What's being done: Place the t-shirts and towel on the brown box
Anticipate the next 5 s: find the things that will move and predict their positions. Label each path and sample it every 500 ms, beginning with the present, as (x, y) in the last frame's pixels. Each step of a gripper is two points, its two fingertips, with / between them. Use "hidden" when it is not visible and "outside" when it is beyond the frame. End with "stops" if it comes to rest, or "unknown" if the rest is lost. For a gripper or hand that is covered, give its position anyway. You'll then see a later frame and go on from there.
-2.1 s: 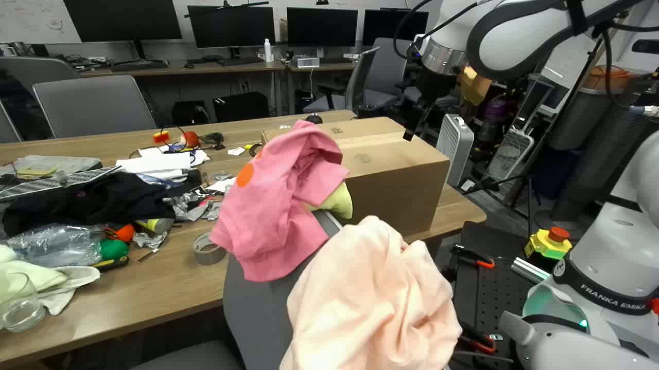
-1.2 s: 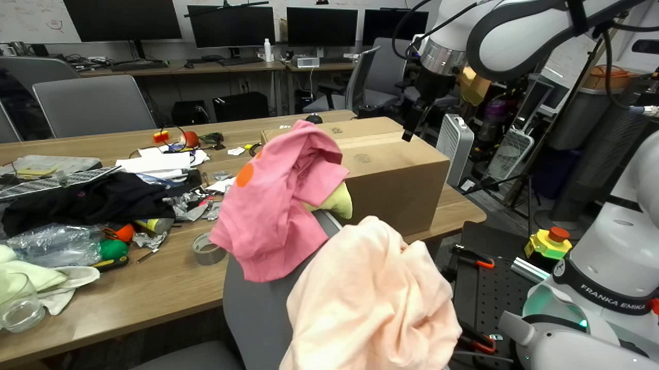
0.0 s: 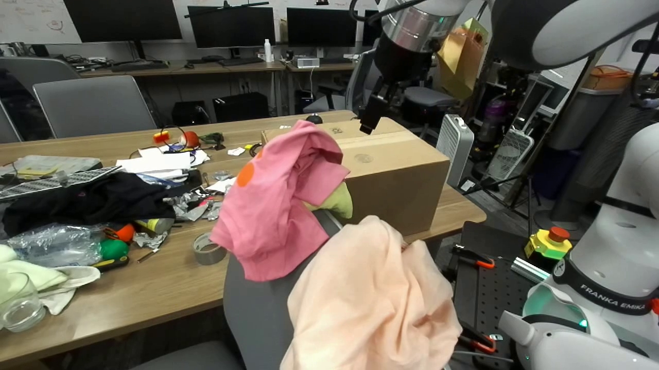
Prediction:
pink t-shirt with orange print: (279, 199) (279, 199) (279, 199) (279, 199) (279, 200) (278, 202) (278, 198) (276, 180) (285, 136) (297, 84) (322, 53)
gripper: (380, 98)/(365, 129) (356, 93)/(341, 128) (330, 107)/(318, 144) (313, 131)/(304, 170) (310, 140)/(304, 173) (305, 141)/(304, 152) (303, 132)/(303, 133) (299, 91)/(299, 92) (295, 16)/(294, 18) outside outside

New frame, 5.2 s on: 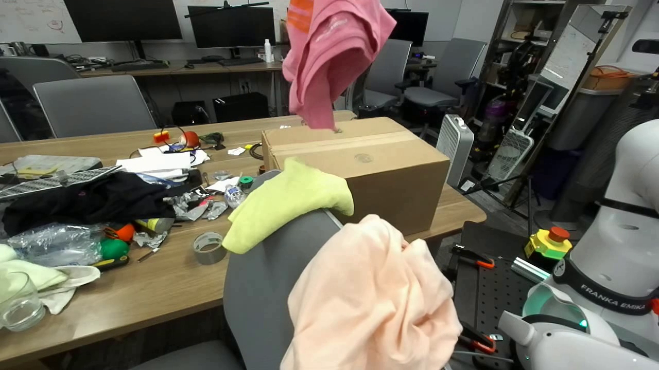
pink t-shirt with orange print: (333, 43) (369, 29) (376, 29) (375, 34) (376, 75) (371, 134) stops
gripper: outside outside outside outside outside outside outside/(356, 12) (346, 39)/(335, 81) (352, 92)/(346, 136) (373, 151)/(374, 199) (380, 194)/(384, 247)

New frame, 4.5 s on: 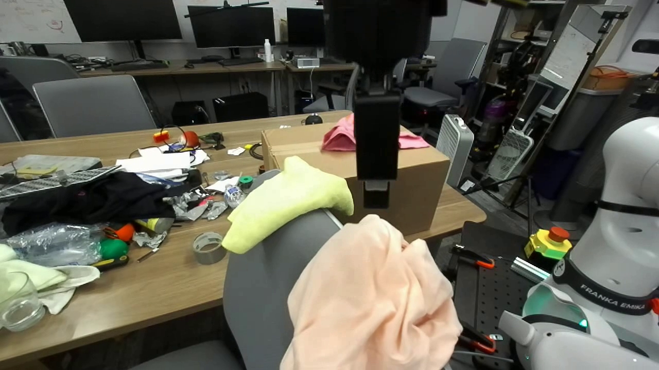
peach t-shirt: (371, 306) (371, 306) (371, 306) (369, 305) (363, 301) (356, 293) (335, 242) (306, 173) (276, 100) (286, 56) (320, 30)
gripper: (374, 155)/(375, 203) (379, 197)/(384, 249) (372, 221)/(374, 276) (372, 232)/(374, 285) (367, 253)/(368, 274) (359, 242)/(359, 253) (351, 195)/(352, 206) (337, 138)/(336, 147) (303, 44)/(298, 49) outside outside

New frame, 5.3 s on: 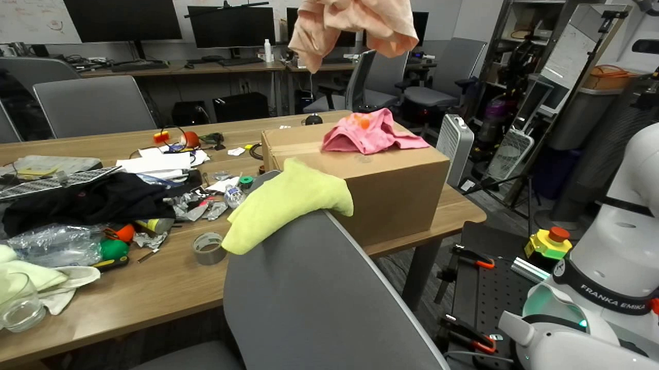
peach t-shirt: (352, 20) (373, 21) (380, 26) (383, 65) (383, 138) stops
gripper: outside outside outside outside outside (391, 6)/(359, 26) (368, 45)/(342, 58) (345, 114)/(329, 140) (333, 156)/(320, 191) (321, 169)/(307, 206) (306, 170)/(289, 207)

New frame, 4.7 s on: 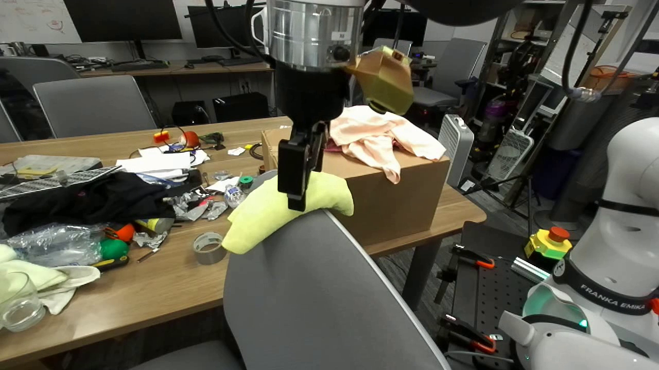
yellow-green towel: (286, 201) (286, 202) (283, 201) (279, 192) (275, 169) (271, 146) (273, 119) (289, 89) (315, 76) (330, 93) (345, 110)
gripper: (314, 170)/(298, 207) (303, 171)/(285, 207) (300, 170)/(282, 205) (290, 178)/(282, 195) (286, 180)/(283, 186) (279, 157)/(276, 163) (272, 108)/(268, 113) (292, 78)/(287, 82) (324, 60)/(319, 63) (356, 55)/(351, 57) (374, 50)/(356, 56)

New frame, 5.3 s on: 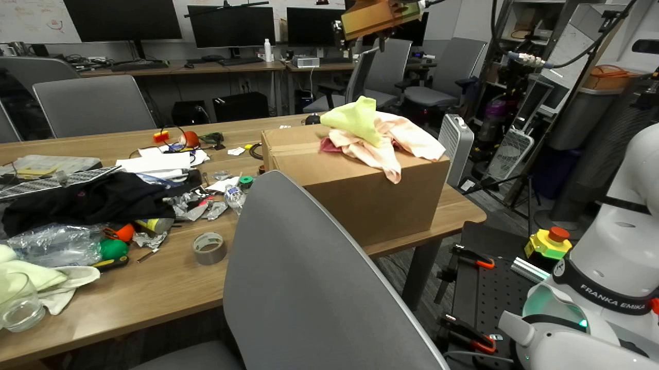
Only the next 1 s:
gripper: (380, 47)/(351, 56) (380, 64)/(349, 80) (405, 85)/(381, 106)

